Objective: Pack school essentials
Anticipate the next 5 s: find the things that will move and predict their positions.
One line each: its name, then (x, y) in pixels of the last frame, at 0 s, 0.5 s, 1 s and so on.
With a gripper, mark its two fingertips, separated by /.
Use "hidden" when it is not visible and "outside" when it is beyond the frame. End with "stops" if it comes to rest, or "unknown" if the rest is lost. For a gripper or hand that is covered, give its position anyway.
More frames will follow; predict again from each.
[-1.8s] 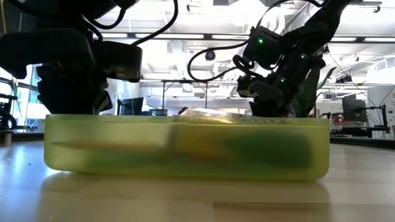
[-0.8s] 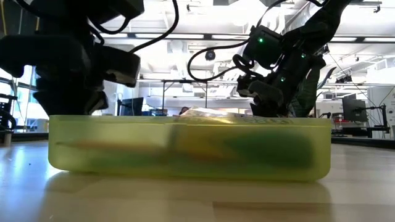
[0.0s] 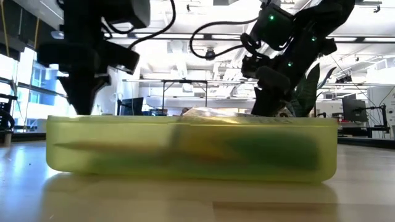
translucent yellow-green pencil case: (191, 148) (193, 146) (195, 144) (197, 142) (197, 141) (200, 140) stops
robot's left gripper: (89, 124)/(89, 124) (114, 118)/(114, 118) (136, 108)/(136, 108) (151, 114)/(151, 114) (152, 111)/(152, 111) (156, 108)/(156, 108) (157, 108)/(157, 108) (158, 108)/(158, 108) (159, 108)/(159, 108) (163, 106)/(163, 106) (163, 106)/(163, 106)
robot's right gripper: (247, 128)/(247, 128) (248, 123)/(248, 123) (246, 118)/(246, 118) (235, 100)/(235, 100) (238, 100)/(238, 100) (238, 101)/(238, 101) (230, 73)/(233, 75) outside/(243, 16) (252, 25)/(241, 56) (266, 69)/(254, 100) (281, 52)/(269, 80)

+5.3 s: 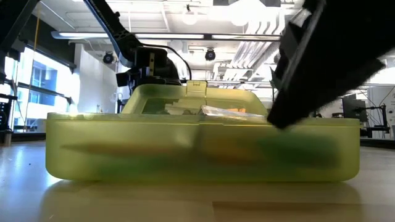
translucent yellow-green pencil case: (201, 140) (195, 134) (193, 116) (194, 114) (196, 116) (196, 124) (193, 134) (193, 134) (195, 135) (201, 136) (207, 136)
robot's left gripper: (163, 106)/(163, 106) (163, 105)/(163, 105) (167, 84)/(167, 84) (160, 82)/(160, 82) (157, 107)/(157, 107) (156, 112)/(156, 112) (156, 114)/(156, 114) (157, 116)/(157, 116) (159, 117)/(159, 117) (177, 118)/(177, 118) (173, 119)/(173, 119)
robot's right gripper: (291, 93)/(275, 118) (256, 137)/(254, 145) (237, 132)/(243, 140) (233, 133)/(241, 140) (246, 141)/(252, 148) (308, 124)/(299, 138) (269, 56)/(270, 64) (239, 86)/(243, 85) (251, 114)/(254, 111) (257, 124)/(263, 121) (255, 123)/(262, 119)

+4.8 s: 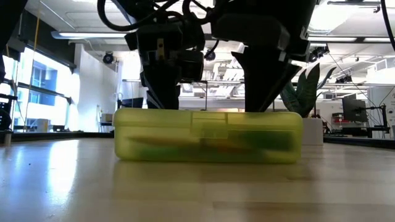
robot's left gripper: (174, 119)/(174, 119) (171, 116)/(171, 116) (167, 109)/(167, 109) (166, 72)/(166, 72) (153, 33)/(153, 33) (137, 57)/(137, 57) (116, 60)/(116, 60) (106, 46)/(106, 46) (103, 45)/(103, 45) (88, 24)/(88, 24) (95, 25)/(95, 25)
robot's right gripper: (256, 123)/(262, 119) (255, 116)/(261, 112) (259, 116)/(265, 112) (259, 113)/(263, 108) (249, 68)/(252, 65) (262, 16)/(265, 15) outside (311, 9)/(311, 9) (312, 29)/(312, 29) (331, 18)/(331, 18) (333, 40)/(333, 40)

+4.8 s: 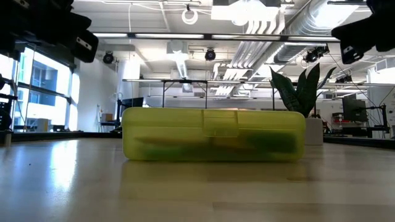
robot's left gripper: (90, 24)/(90, 24) (95, 22)/(95, 22) (98, 33)/(98, 33) (90, 22)/(90, 22) (85, 30)/(85, 30) (96, 48)/(96, 48) stops
robot's right gripper: (332, 31)/(332, 31) (334, 46)/(334, 46) (334, 46)/(334, 46) (326, 51)/(326, 51) stops

